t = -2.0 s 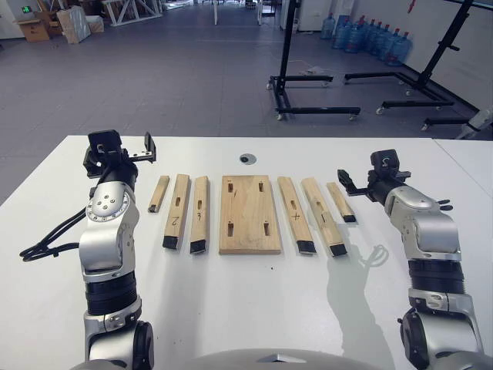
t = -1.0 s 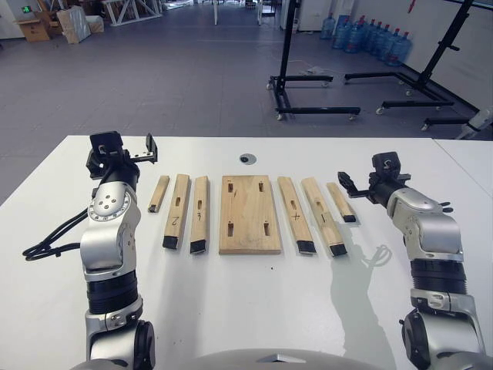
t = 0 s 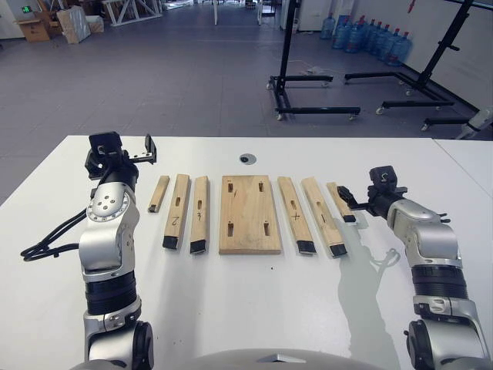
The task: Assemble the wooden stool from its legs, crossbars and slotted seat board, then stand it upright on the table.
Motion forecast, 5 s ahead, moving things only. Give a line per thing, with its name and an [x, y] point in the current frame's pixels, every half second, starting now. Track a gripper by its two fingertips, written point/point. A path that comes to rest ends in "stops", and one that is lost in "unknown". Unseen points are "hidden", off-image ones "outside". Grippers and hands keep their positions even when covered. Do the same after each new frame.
short wooden crossbar: [341, 202] [341, 202] [342, 203] [350, 157] [359, 111] [267, 118] [238, 140] [226, 149] [228, 149] [218, 156] [194, 167]
left gripper: [93, 145]/[148, 135] [92, 146]/[146, 135] [96, 150]/[148, 138] [122, 134]/[164, 123] [148, 119]/[180, 107] [207, 93]/[220, 88] [220, 104]/[231, 100] [220, 113]/[232, 110] [221, 122]/[232, 120] [212, 135]/[222, 132] [186, 149]/[195, 146]
right gripper: [338, 187]/[381, 180] [328, 203]/[367, 198] [331, 205]/[354, 202] [343, 165]/[364, 161] [354, 125]/[373, 120] [268, 133]/[283, 124] [241, 154]/[252, 143] [231, 162]/[241, 150] [229, 164]/[240, 152] [224, 158]/[233, 142] [237, 159]/[254, 143]

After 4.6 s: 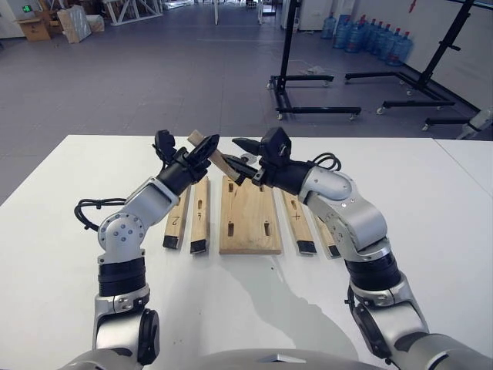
short wooden crossbar: [216, 157] [188, 170] [160, 182] [162, 182] [164, 184] [167, 187] [175, 187] [184, 187] [179, 188] stops
left gripper: [210, 137]/[219, 135] [180, 152]/[189, 149] [150, 167]/[159, 164] [153, 167]/[161, 164] [156, 170]/[165, 167] [161, 173]/[169, 170] [168, 173]/[179, 171] [176, 173]/[190, 172] [166, 179]/[186, 178] [155, 182]/[187, 181] [139, 116]/[182, 111]
right gripper: [223, 156]/[232, 140] [241, 159]/[260, 144] [260, 162]/[288, 149] [260, 164]/[290, 152] [259, 168]/[288, 156] [257, 170]/[287, 157] [255, 171]/[285, 158] [254, 171]/[283, 159] stops

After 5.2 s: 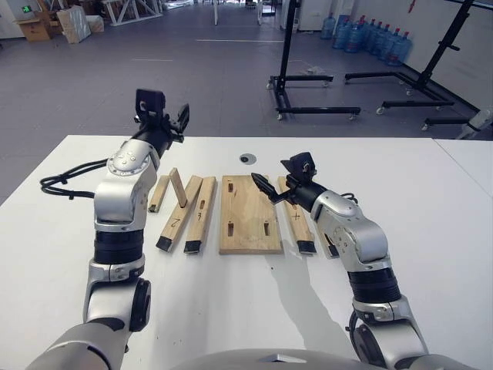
short wooden crossbar: [178, 187] [173, 186] [177, 187] [180, 187] [180, 187] [180, 187] [176, 187] [171, 139] [172, 103] [190, 112] [208, 121]
wooden leg marked 2: [180, 213] [179, 212] [180, 212] [181, 213] [181, 213] [182, 213] [180, 213] [201, 161] [220, 121] [235, 132] [250, 142]
left gripper: [146, 109]/[187, 104] [112, 85]/[158, 79] [131, 152]/[170, 158] [149, 206]/[182, 220] [153, 208]/[186, 219] [159, 212]/[191, 222] [166, 217]/[183, 221] [186, 179]/[201, 178] [205, 150]/[218, 146] [217, 160]/[231, 158] [229, 170]/[243, 169]
right gripper: [251, 173]/[280, 161] [255, 169]/[284, 157] [276, 171]/[307, 161] [290, 173]/[323, 164] [283, 173]/[314, 163] [279, 176]/[310, 165] [277, 173]/[308, 162] [285, 130]/[300, 132] [289, 95]/[290, 108] [273, 94]/[272, 109] [257, 93]/[253, 111]

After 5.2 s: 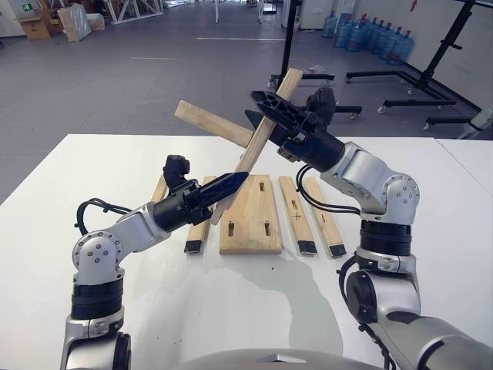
short wooden crossbar: [215, 124] [218, 124] [261, 113] [262, 111] [247, 146] [253, 150] [260, 133] [252, 145] [248, 152] [246, 155] [247, 168]
wooden leg marked 2: [257, 146] [260, 146] [301, 128] [299, 121] [282, 149] [283, 155] [292, 143] [284, 153] [279, 158] [279, 161] [282, 170]
slotted wooden seat board: [249, 215] [249, 215] [249, 215] [249, 215] [249, 215] [249, 215] [249, 215] [249, 215] [248, 216] [245, 222] [243, 235]
left gripper: [234, 173]/[248, 173] [237, 175]/[252, 175] [196, 162]/[215, 156] [204, 175]/[222, 173] [210, 181]/[228, 180] [212, 183]/[231, 182] [214, 185]/[233, 185] [215, 188]/[234, 187] stops
right gripper: [250, 92]/[245, 111] [253, 100]/[250, 112] [286, 100]/[291, 108] [277, 108]/[290, 103] [258, 152]/[265, 134] [262, 154]/[269, 138] [272, 137]/[281, 123] [262, 149]/[271, 135] [257, 156]/[265, 141] [259, 161]/[264, 146] [263, 174]/[265, 158]

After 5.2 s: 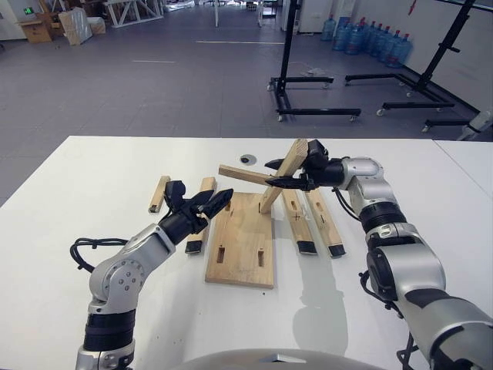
wooden leg marked 1: [323, 217] [320, 216] [319, 216] [319, 217] [319, 217] [319, 217] [320, 217] [333, 149] [307, 75] [241, 127] [233, 135]
left gripper: [214, 190]/[233, 189] [214, 191]/[233, 190] [204, 182]/[223, 181] [176, 164]/[198, 161] [138, 163]/[170, 157] [100, 162]/[142, 153] [70, 162]/[121, 151] [110, 142]/[147, 135] [184, 107]/[202, 105] [215, 96]/[233, 92] [220, 91]/[237, 86]
right gripper: [265, 181]/[264, 164] [262, 199]/[264, 185] [278, 201]/[284, 186] [315, 186]/[325, 167] [314, 201]/[332, 187] [314, 215]/[339, 207] [314, 227]/[343, 223] [328, 168]/[348, 164] [316, 114]/[332, 105] [265, 172]/[276, 158] [257, 179]/[268, 165]

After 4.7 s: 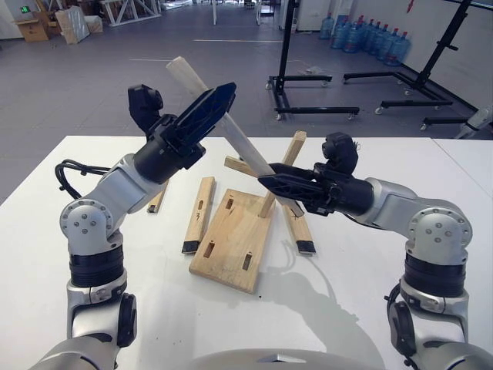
wooden leg marked 2: [283, 173] [283, 173] [283, 173] [283, 173] [284, 171] [286, 163] [281, 159] [272, 159] stops
slotted wooden seat board: [234, 241] [234, 241] [234, 241] [234, 241] [242, 239] [260, 235] [271, 234] stops
wooden leg marked 1: [234, 136] [233, 135] [228, 148] [189, 139] [173, 139] [183, 150] [191, 157] [200, 156] [208, 161] [206, 172] [210, 181]
left gripper: [218, 88]/[235, 84] [222, 92]/[239, 88] [218, 112]/[233, 108] [185, 110]/[198, 107] [172, 114]/[184, 112] [183, 126]/[196, 125] [192, 134]/[206, 135] [202, 133]/[216, 136] [210, 137]/[222, 141] [209, 148]/[219, 153] [211, 158]/[221, 163]
right gripper: [258, 178]/[269, 164] [256, 179]/[267, 165] [260, 186]/[260, 170] [234, 231]/[238, 196] [234, 254]/[236, 213] [272, 248]/[263, 217] [294, 247]/[278, 216] [287, 232]/[280, 189] [278, 205]/[283, 161] [273, 209]/[280, 167] [271, 209]/[278, 167]

